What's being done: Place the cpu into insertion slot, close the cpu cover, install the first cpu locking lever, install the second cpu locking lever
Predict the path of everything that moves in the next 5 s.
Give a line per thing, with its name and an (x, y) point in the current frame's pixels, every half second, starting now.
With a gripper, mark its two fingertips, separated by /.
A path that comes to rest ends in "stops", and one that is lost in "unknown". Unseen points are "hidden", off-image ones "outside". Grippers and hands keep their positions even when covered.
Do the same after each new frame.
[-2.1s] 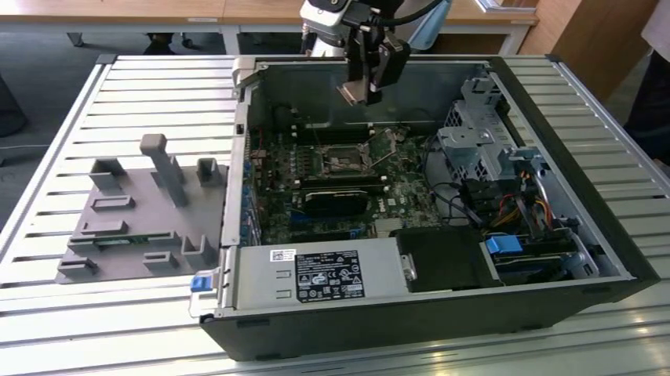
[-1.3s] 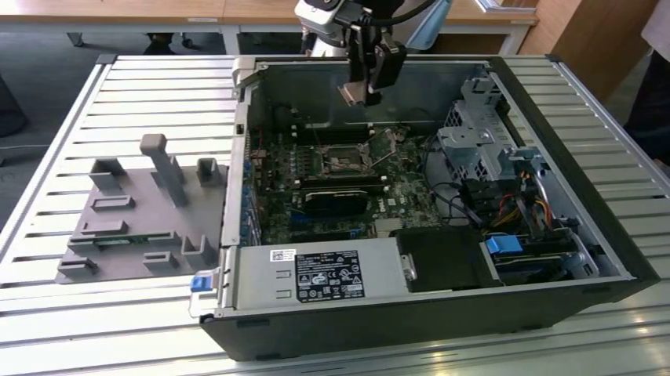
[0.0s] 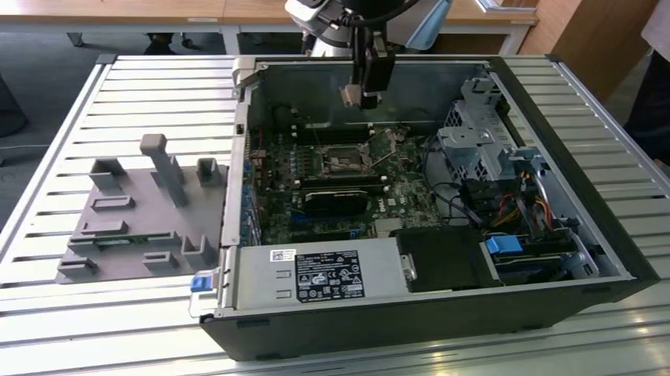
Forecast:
silver CPU chip: (357, 96) (357, 98) (358, 100) (358, 102) (358, 104) (358, 107) (356, 110) (354, 112) (353, 114) stops
gripper: (370, 132)/(362, 110) (369, 134)/(362, 112) (369, 136)/(362, 114) (369, 138)/(362, 116) (369, 140)/(362, 118) (368, 143)/(362, 121) (367, 145)/(360, 124) (366, 146)/(359, 125) stops

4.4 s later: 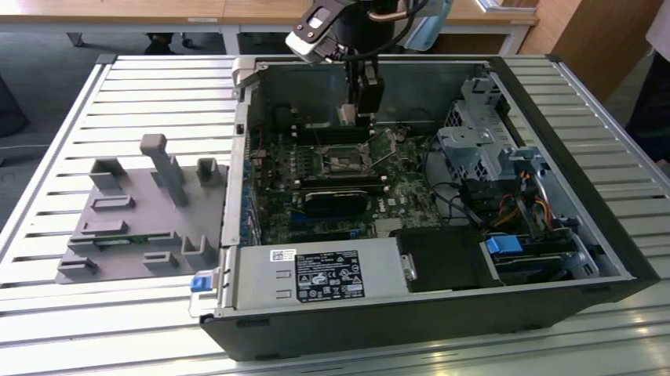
silver CPU chip: (353, 115) (351, 118) (350, 120) (350, 122) (349, 125) (349, 128) stops
gripper: (365, 148)/(358, 127) (364, 149)/(357, 129) (362, 152)/(356, 131) (361, 155)/(355, 134) (361, 158)/(355, 137) (360, 160)/(354, 139) stops

